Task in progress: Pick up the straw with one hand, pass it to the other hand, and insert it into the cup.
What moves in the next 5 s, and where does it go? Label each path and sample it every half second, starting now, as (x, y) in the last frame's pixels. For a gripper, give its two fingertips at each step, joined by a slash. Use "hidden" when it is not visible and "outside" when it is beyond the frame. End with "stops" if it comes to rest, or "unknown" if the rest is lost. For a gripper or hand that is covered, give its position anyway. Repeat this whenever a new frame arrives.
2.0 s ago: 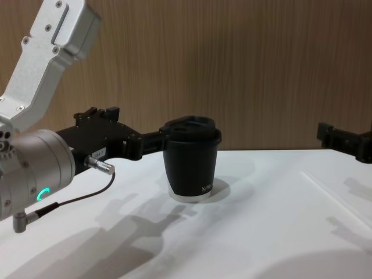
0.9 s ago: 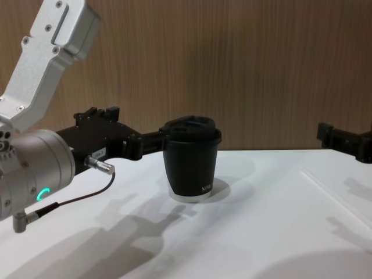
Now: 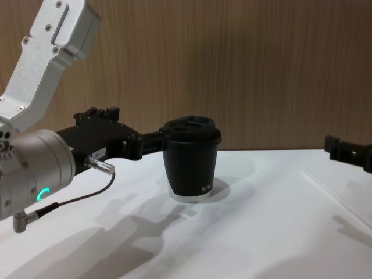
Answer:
white straw: (338, 200) (338, 200) (338, 200) (338, 200) (338, 200) (338, 200) (334, 199) (328, 186) (328, 153) (320, 100) (303, 45)
right gripper: (327, 144)/(371, 141) (332, 170)/(371, 165) (333, 193)/(371, 187) (333, 210)/(371, 202) (333, 218)/(371, 208) (341, 216)/(370, 205) (353, 214)/(364, 209) (359, 202)/(365, 200) (362, 173)/(368, 170) (359, 123)/(365, 120) (344, 71)/(351, 67)

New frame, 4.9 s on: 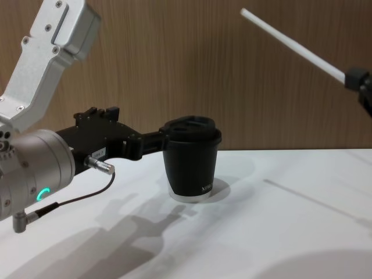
white straw: (302, 51) (308, 21) (314, 5) (318, 7) stops
left gripper: (115, 113)/(169, 138) (115, 113)/(169, 138) (116, 112)/(169, 136) (119, 101)/(171, 119) (123, 79)/(177, 82) (123, 44)/(183, 37) (129, 7)/(178, 6) outside outside outside outside
right gripper: (348, 80)/(355, 76) (330, 36)/(338, 31) (316, 7)/(324, 2) (310, 1)/(318, 0) (308, 1)/(316, 0) stops

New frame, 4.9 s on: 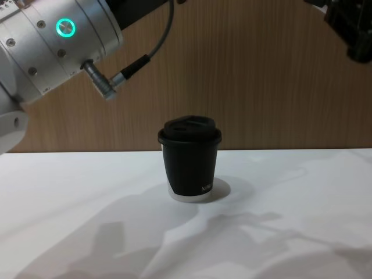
white straw: (319, 7) (319, 7) hidden hidden (262, 20) (237, 25) (197, 27) (180, 30) (168, 33) (157, 37) (161, 42)
left gripper: outside outside outside outside outside outside outside outside outside (151, 0)/(156, 0) (159, 0)/(165, 0)
right gripper: (307, 0)/(315, 0) (307, 0)/(315, 0) (299, 2)/(324, 0) (291, 3)/(332, 0) (284, 9)/(348, 0) (281, 12)/(355, 0) stops

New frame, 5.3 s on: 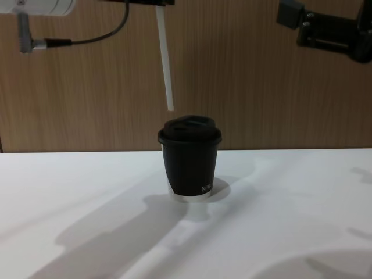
white straw: (163, 46) (165, 52) (166, 58) (168, 64) (169, 66) (172, 65) (171, 61) (168, 60) (170, 61) (173, 63) (174, 69)
left gripper: (164, 0)/(170, 0) (166, 4)/(172, 6) (168, 9)/(174, 12) (169, 14)/(175, 18) (172, 17)/(178, 21) (174, 16)/(180, 20) (173, 11)/(179, 15) (171, 9)/(177, 13) (173, 11)/(178, 15) (175, 14)/(181, 18) (176, 21)/(184, 25)

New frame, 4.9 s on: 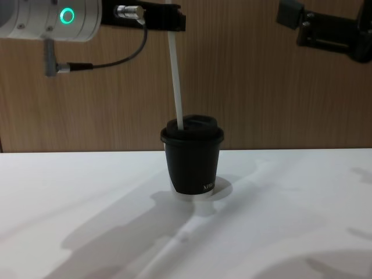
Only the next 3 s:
white straw: (174, 68) (174, 80) (174, 109) stops
left gripper: (177, 19)/(183, 23) (171, 25)/(191, 29) (160, 28)/(204, 32) (155, 32)/(208, 33) (156, 35)/(217, 35) (160, 37)/(227, 36) (162, 38)/(230, 36)
right gripper: (281, 12)/(355, 0) (281, 12)/(355, 0) (280, 10)/(353, 0) (279, 3)/(347, 0) (268, 0)/(330, 0) (253, 2)/(309, 0) (244, 4)/(298, 0)

